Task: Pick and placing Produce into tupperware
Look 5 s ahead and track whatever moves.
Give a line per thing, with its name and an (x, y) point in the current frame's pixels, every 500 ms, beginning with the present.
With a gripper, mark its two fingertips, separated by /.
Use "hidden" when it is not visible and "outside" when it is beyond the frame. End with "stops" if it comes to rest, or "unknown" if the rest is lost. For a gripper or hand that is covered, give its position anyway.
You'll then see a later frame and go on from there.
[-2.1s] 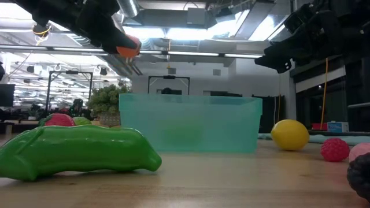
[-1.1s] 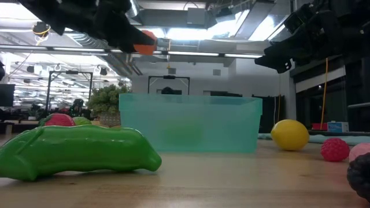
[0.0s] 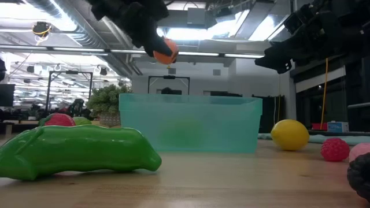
orange toy fruit: (166, 51) (168, 51) (175, 77) (179, 102) (181, 115) (181, 117) (181, 117) (168, 122) (159, 125) stops
robot's left gripper: (174, 61)/(170, 55) (175, 60)/(171, 54) (182, 87)/(178, 83) (187, 112)/(184, 110) (186, 122)/(183, 122) (186, 122)/(183, 122) (186, 122)/(183, 122) (187, 121)/(183, 122) (186, 91)/(181, 89) (165, 71)/(158, 65) (142, 59)/(133, 52)
robot's right gripper: (265, 54)/(256, 63) (265, 55)/(256, 64) (265, 56)/(256, 65) (265, 56)/(256, 66) (265, 57)/(256, 66) (265, 57)/(256, 66) (265, 57)/(256, 66) (265, 57)/(256, 66) (266, 57)/(257, 66) (267, 64)/(258, 74) (265, 61)/(256, 71)

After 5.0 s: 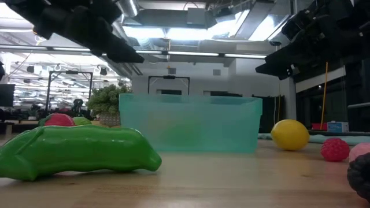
robot's left gripper: (143, 60)/(134, 53) (134, 59)/(124, 51) (134, 59)/(124, 51) (133, 59)/(124, 51) (133, 59)/(124, 51) (132, 62)/(123, 54) (130, 66)/(120, 59) stops
robot's right gripper: (265, 61)/(256, 71) (264, 61)/(256, 72) (262, 66)/(256, 76) (277, 56)/(263, 69) (286, 38)/(267, 52) (303, 63)/(280, 76) (309, 107)/(285, 111) (308, 126)/(284, 127) (306, 149)/(281, 145) (304, 152)/(281, 147) (301, 151)/(281, 147)

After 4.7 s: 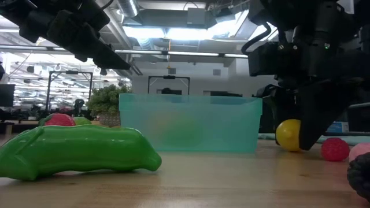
yellow toy lemon: (294, 135) (293, 135) (287, 123) (281, 92) (277, 62) (276, 51) (278, 38) (256, 43) (229, 52) (208, 63) (204, 70)
robot's right gripper: (302, 151)/(282, 148) (299, 151)/(282, 148) (290, 147)/(276, 145) (282, 100)/(271, 105) (275, 66)/(268, 73) (270, 50)/(263, 59) (277, 30)/(265, 42) (258, 36)/(250, 45) (221, 49)/(219, 56) (198, 70)/(199, 74) (201, 77)/(201, 82)

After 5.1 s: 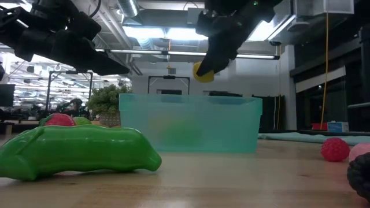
yellow toy lemon: (203, 72) (198, 99) (198, 119) (199, 125) (200, 126) stops
robot's left gripper: (129, 71)/(121, 67) (128, 75)/(119, 72) (128, 75)/(119, 72) (128, 75)/(119, 72) (125, 71)/(112, 65) (123, 58)/(109, 51) (119, 56)/(108, 48) (110, 54)/(96, 45) (97, 53)/(77, 45) (78, 56)/(58, 47) (65, 82)/(51, 83)
robot's right gripper: (199, 78)/(199, 83) (195, 111)/(195, 112) (195, 127)/(195, 127) (195, 127)/(196, 126) (190, 92)/(190, 94) (219, 61)/(217, 69) (268, 42)/(257, 53) (274, 47)/(262, 57) (275, 48)/(262, 58) (274, 47)/(262, 58) (276, 54)/(263, 67)

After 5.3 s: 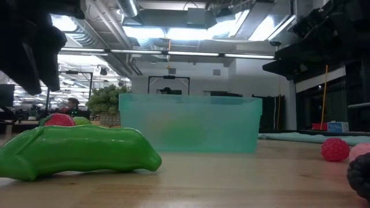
red toy fruit with green top: (58, 135) (58, 135) (58, 135) (58, 135) (58, 135) (58, 135) (65, 135) (87, 137) (96, 138) stops
robot's left gripper: (59, 91)/(41, 95) (62, 93)/(44, 95) (67, 92)/(47, 92) (68, 92)/(49, 91) (69, 91)/(51, 89) (69, 97)/(50, 96) (65, 111)/(47, 114) (70, 117)/(52, 122) (74, 115)/(55, 118) (95, 106)/(71, 105) (103, 100)/(71, 100)

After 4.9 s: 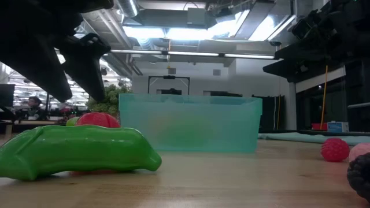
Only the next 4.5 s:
red toy fruit with green top: (97, 138) (97, 138) (97, 138) (97, 138) (97, 138) (97, 138) (88, 137) (80, 136) stops
robot's left gripper: (103, 100)/(71, 100) (104, 98)/(74, 91) (102, 89)/(68, 85) (116, 94)/(74, 100) (127, 101)/(90, 111) (132, 110)/(95, 121) (130, 112)/(96, 122) (125, 122)/(88, 134) (112, 132)/(73, 146) (104, 138)/(68, 151)

